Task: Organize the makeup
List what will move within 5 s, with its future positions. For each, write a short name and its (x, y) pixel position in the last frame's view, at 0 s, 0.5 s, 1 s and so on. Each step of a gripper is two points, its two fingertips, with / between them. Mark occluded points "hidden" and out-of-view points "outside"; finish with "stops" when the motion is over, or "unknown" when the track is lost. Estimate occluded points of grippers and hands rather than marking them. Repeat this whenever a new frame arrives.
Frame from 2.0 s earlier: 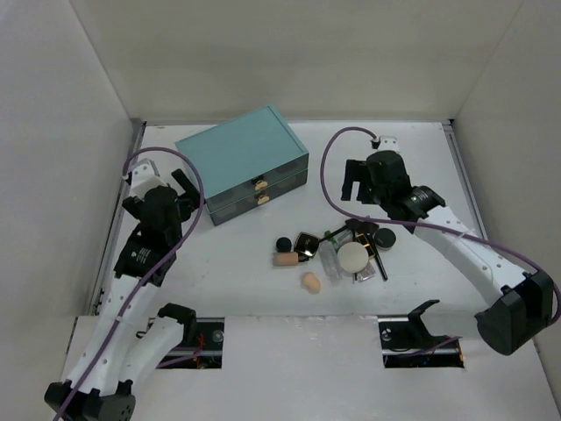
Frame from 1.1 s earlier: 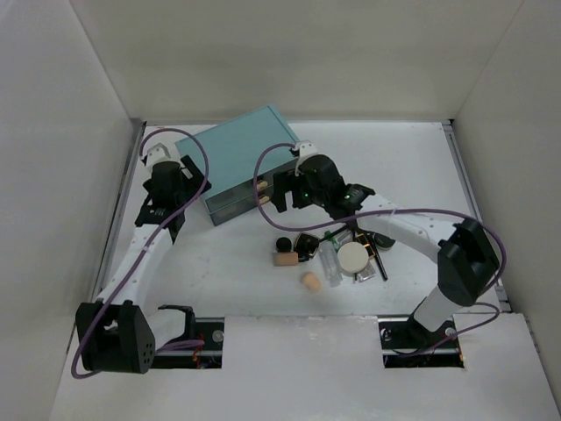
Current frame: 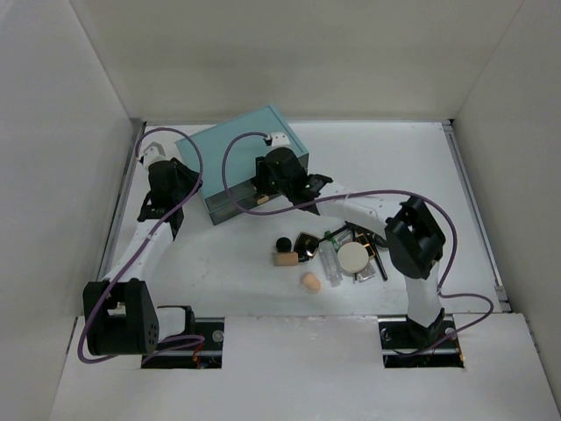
clear drawer with gold handle: (252, 178) (263, 191) (266, 197) stops
beige foundation bottle: (290, 259) (290, 259) (290, 259) (290, 259) (290, 259) hidden (279, 213) (273, 197) (271, 200) stops
robot's left gripper: (193, 178)/(197, 175) (193, 178)/(197, 175) (193, 177)/(197, 173) (193, 176)/(197, 172) (194, 171)/(198, 168) (194, 171)/(198, 168) (186, 185)/(209, 168) (173, 180)/(198, 162) (215, 210)/(245, 203) (288, 243)/(317, 256) (311, 257)/(337, 271)
robot's right gripper: (255, 182)/(266, 180) (269, 203)/(279, 201) (278, 226)/(299, 218) (279, 265)/(296, 245) (278, 265)/(291, 247) (279, 265)/(287, 254) (280, 249)/(286, 239) (262, 183)/(270, 173) (259, 192)/(273, 175) (333, 148)/(363, 147) (351, 180)/(380, 184)

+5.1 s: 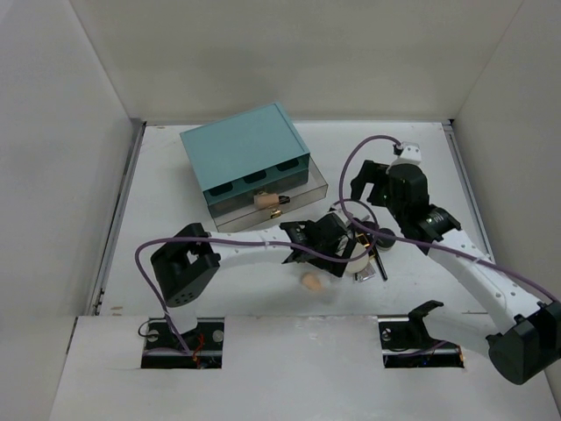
clear plastic bottle: (330, 263) (328, 261) (329, 241) (310, 192) (276, 164) hidden (253, 187) hidden hidden hidden (253, 187)
black square compact: hidden hidden hidden (308, 244) (308, 244) (308, 244) (308, 244) hidden hidden (310, 225) (299, 178)
robot's left gripper: (315, 256)/(342, 270) (327, 260)/(337, 265) (326, 252)/(337, 258) (289, 184)/(301, 187) (270, 180)/(282, 182) (260, 182)/(273, 184) (246, 165)/(277, 170) (228, 185)/(262, 189) (219, 199)/(254, 202) (234, 212)/(267, 219) (254, 238)/(285, 247)
robot's right gripper: (353, 181)/(382, 185) (363, 180)/(392, 185) (364, 178)/(394, 184) (361, 178)/(390, 185) (344, 189)/(372, 191) (308, 221)/(336, 218) (297, 238)/(325, 236) (297, 244)/(324, 244) (300, 245)/(323, 245) (305, 224)/(328, 220) (285, 174)/(308, 170)

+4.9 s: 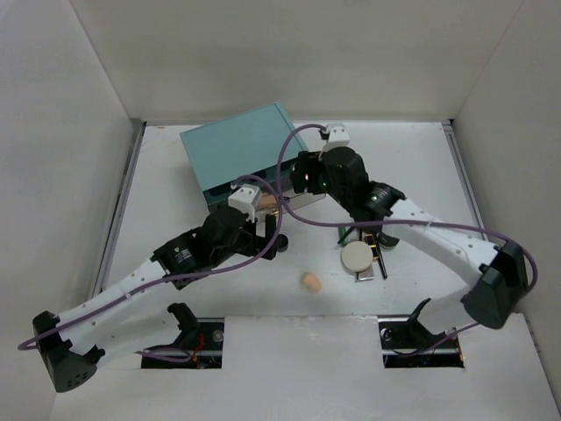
black square compact: (300, 176) (298, 181) (298, 185) stops
small black round jar: (280, 243) hidden hidden hidden hidden hidden hidden hidden hidden (245, 210) (245, 210)
green tube: (342, 234) (342, 234) (342, 234) (342, 234) (342, 234) (342, 234) (342, 234) (342, 234) (342, 234) (340, 235) (327, 180)
robot's left gripper: (248, 230)/(280, 239) (259, 248)/(289, 255) (261, 252)/(291, 259) (272, 244)/(295, 249) (284, 245)/(297, 249) (289, 196)/(304, 201) (249, 181)/(264, 181) (242, 202)/(256, 203) (236, 204)/(258, 204) (229, 189)/(263, 190) (211, 188)/(244, 187)
robot's right gripper: (291, 175)/(315, 171) (286, 179)/(308, 175) (285, 177)/(311, 173) (316, 159)/(346, 157) (327, 172)/(357, 171) (341, 200)/(368, 203) (330, 213)/(351, 214) (327, 218)/(346, 218) (329, 224)/(346, 225) (336, 228)/(341, 228) (326, 158)/(332, 158)

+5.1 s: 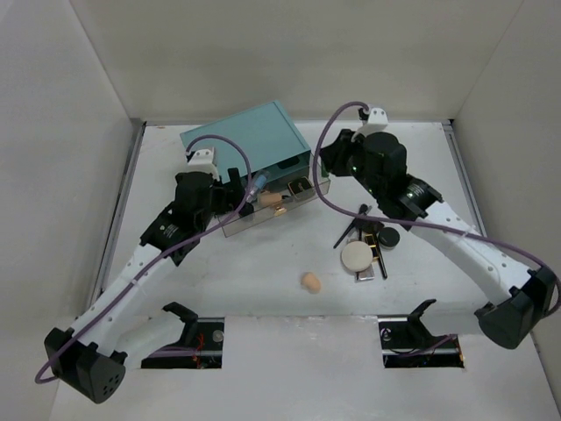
green tube: (324, 168) (296, 184) (288, 187) (281, 189) stops
clear eyeshadow palette: (363, 259) (363, 259) (363, 259) (363, 259) hidden hidden hidden hidden hidden hidden (327, 278)
small black fan brush: (359, 247) (359, 247) (359, 247) (359, 247) (359, 247) (359, 247) (359, 247) (359, 247) hidden hidden (336, 244)
robot's left gripper: (209, 191)/(243, 189) (204, 199)/(237, 197) (234, 200)/(266, 203) (326, 245)/(352, 263) (349, 278)/(378, 292) (347, 268)/(377, 274) (349, 264)/(373, 270) (339, 269)/(356, 273) (320, 268)/(336, 275) (319, 259)/(336, 267) (312, 238)/(318, 241)
robot's right gripper: (320, 151)/(326, 150) (290, 169)/(296, 169) (296, 166)/(321, 168) (383, 169)/(411, 182) (385, 181)/(414, 194) (389, 180)/(417, 195) stops

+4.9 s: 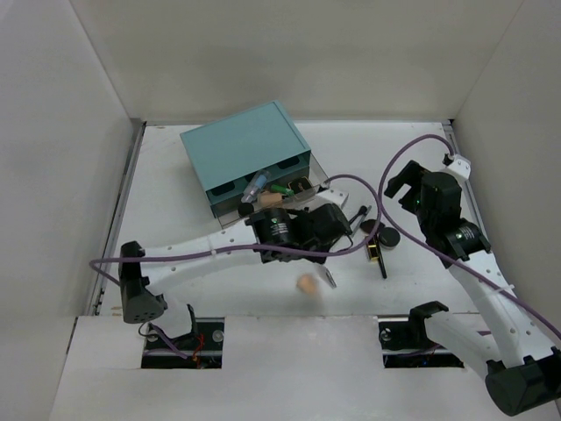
clear eyeshadow palette: (324, 270) (338, 316) (338, 317) (338, 317) (338, 317) (315, 231) (295, 179) (287, 184) (282, 188) stops
robot's left gripper: (314, 246)/(322, 250) (304, 216)/(312, 219) (254, 211)/(289, 215) (239, 214)/(273, 214) (227, 211)/(261, 208) (219, 211)/(252, 207) (198, 212)/(232, 204) (193, 213)/(226, 205) (200, 211)/(233, 204) (303, 209)/(335, 218) (365, 241)/(388, 248)
robot's right gripper: (392, 180)/(420, 195) (379, 185)/(408, 197) (325, 292)/(349, 280) (327, 325)/(352, 308) (331, 325)/(344, 315) (303, 247)/(320, 239) (280, 172)/(295, 162) (277, 188)/(288, 174) (274, 187)/(292, 163) (394, 156)/(424, 169) (431, 174)/(457, 196)

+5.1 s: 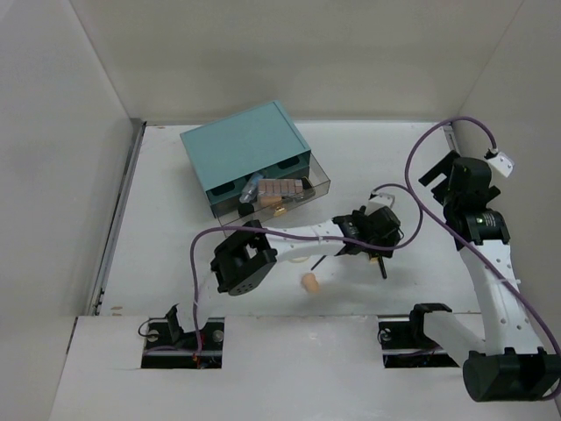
black and gold lipstick: (372, 247) (370, 248) (363, 248) hidden hidden (228, 211) (228, 211) (228, 211) (228, 211) (228, 211) hidden
wide black-lidded powder jar: hidden hidden (391, 238) (391, 238) (391, 238) (391, 238) (392, 238) (393, 239) hidden hidden (297, 167)
robot's left gripper: (365, 242)/(388, 248) (364, 246)/(378, 250) (360, 248)/(366, 250) (328, 195)/(335, 196) (240, 192)/(246, 191) (214, 199)/(238, 192) (212, 193)/(245, 185) (210, 191)/(242, 183) (201, 197)/(234, 188) (198, 196)/(231, 187) (262, 190)/(293, 196)
robot's right gripper: (432, 174)/(457, 196) (430, 175)/(455, 197) (427, 175)/(452, 197) (399, 185)/(426, 202) (394, 206)/(420, 223) (387, 217)/(413, 235) (381, 233)/(405, 249) (386, 233)/(402, 245) (325, 161)/(345, 166) (292, 177)/(314, 177) (326, 148)/(354, 153)

